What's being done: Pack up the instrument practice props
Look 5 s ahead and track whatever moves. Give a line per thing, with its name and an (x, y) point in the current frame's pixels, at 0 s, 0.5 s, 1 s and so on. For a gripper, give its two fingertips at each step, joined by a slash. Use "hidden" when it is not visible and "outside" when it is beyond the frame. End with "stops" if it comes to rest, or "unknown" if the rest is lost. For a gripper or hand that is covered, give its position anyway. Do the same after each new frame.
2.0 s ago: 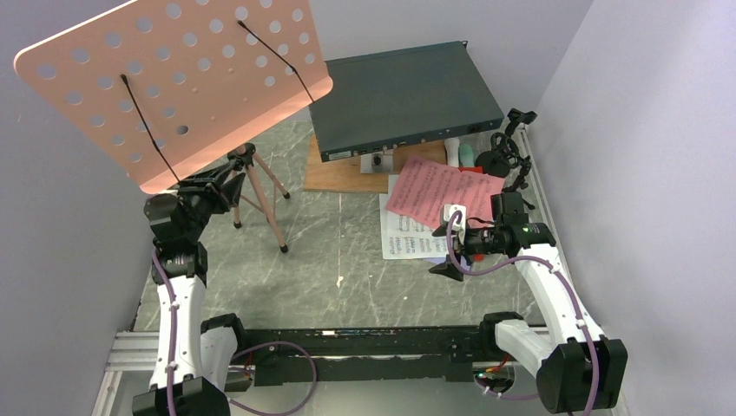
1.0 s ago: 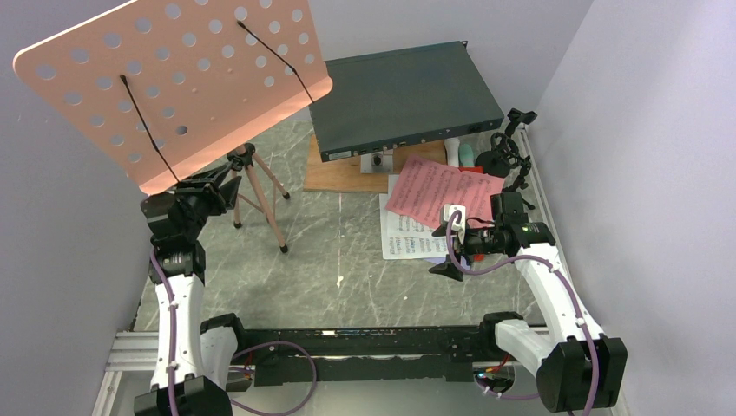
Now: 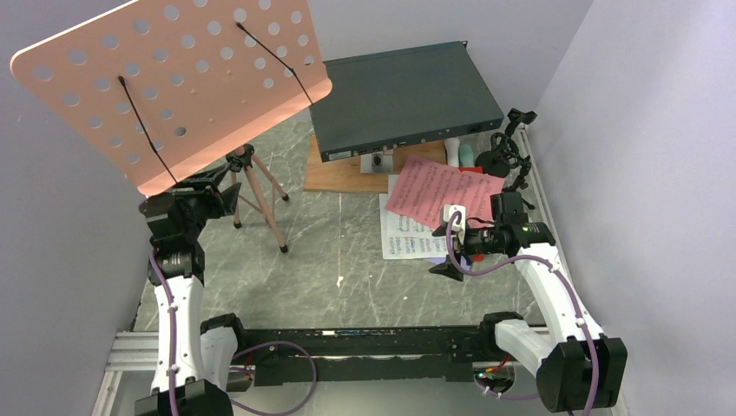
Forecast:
robot's left gripper: (237, 183)/(228, 165) (235, 181)/(228, 166) (238, 185)/(228, 166) (242, 189)/(235, 177) (242, 197)/(242, 188) (241, 206)/(250, 200) (228, 197)/(246, 198) (220, 170)/(239, 176) (230, 167)/(237, 169) (231, 169)/(233, 170) (225, 163)/(226, 162)

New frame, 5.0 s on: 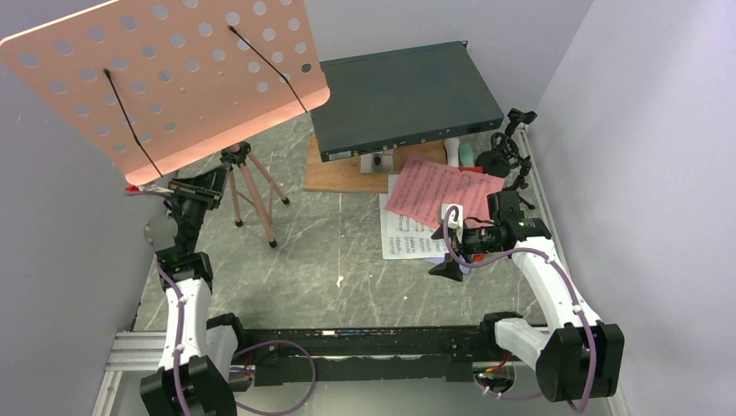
pink music stand: (181, 98) (179, 97) (179, 97) (180, 97) (182, 97) (182, 97) (182, 97) (181, 96) (177, 83) (183, 92) (194, 106)
robot's left gripper: (226, 164)/(227, 163) (228, 170)/(226, 160) (229, 182)/(229, 163) (226, 187)/(232, 168) (236, 189)/(250, 181) (237, 200)/(255, 196) (240, 190)/(256, 188) (244, 178)/(264, 177) (247, 172)/(252, 172) (251, 174)/(255, 175) (254, 190)/(258, 191)

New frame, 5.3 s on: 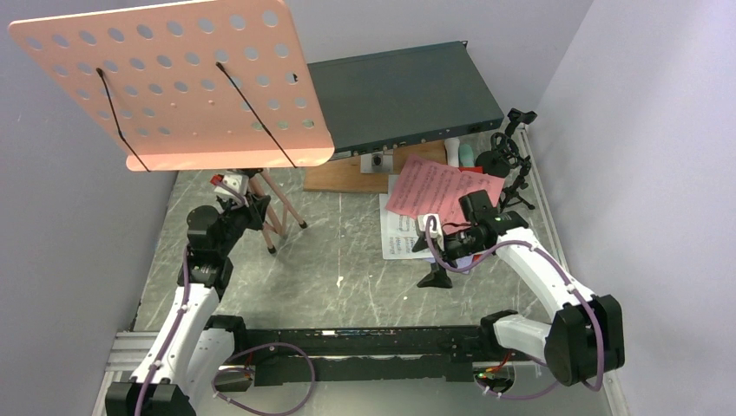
pink music stand: (200, 113) (216, 122) (265, 127) (305, 132) (297, 136) (287, 139) (279, 136) (266, 133) (240, 140) (217, 157) (221, 179)
robot's left gripper: (264, 195)/(268, 196) (287, 204)/(290, 205) (311, 211)/(314, 213) (334, 215)/(337, 218) (341, 215)/(345, 218) (343, 219)/(346, 221) (345, 220)/(348, 222) (349, 224)/(352, 226) (336, 217)/(340, 217) (324, 230)/(328, 229) (317, 241)/(321, 239)
robot's right gripper: (417, 284)/(412, 251) (385, 259)/(376, 224) (361, 257)/(355, 223) (341, 251)/(340, 220) (335, 245)/(335, 219) (337, 237)/(337, 231) (341, 239)/(341, 234) (346, 243)/(346, 238) (337, 237)/(336, 232) (327, 249)/(327, 245) (324, 259)/(325, 256)

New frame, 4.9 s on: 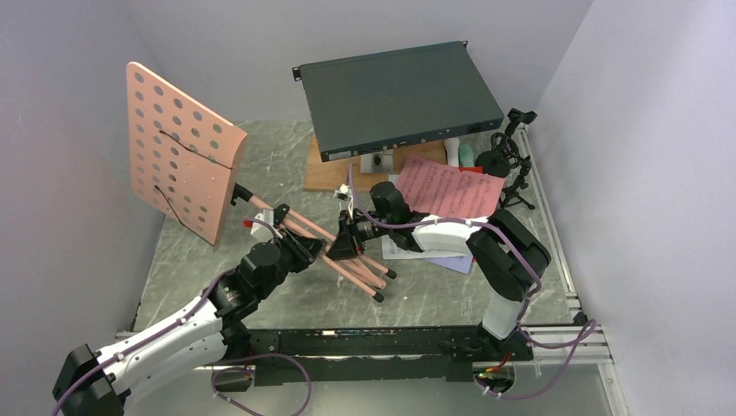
pink music stand: (219, 178) (239, 187) (250, 193) (262, 206) stops
robot's left gripper: (318, 241)/(322, 238) (312, 247)/(317, 243) (311, 247)/(316, 243) (309, 247)/(313, 243) (294, 252)/(305, 243) (294, 242)/(319, 233) (273, 194)/(308, 198) (224, 174)/(249, 159) (233, 180)/(256, 168) (227, 182)/(254, 174) (227, 183)/(253, 175)
robot's right gripper: (324, 258)/(325, 255) (323, 265)/(325, 263) (324, 264)/(327, 263) (325, 265)/(332, 261) (333, 261)/(345, 247) (372, 269)/(366, 236) (428, 230)/(440, 196) (469, 183)/(502, 167) (481, 169)/(514, 161) (489, 169)/(522, 169) (483, 174)/(515, 173)

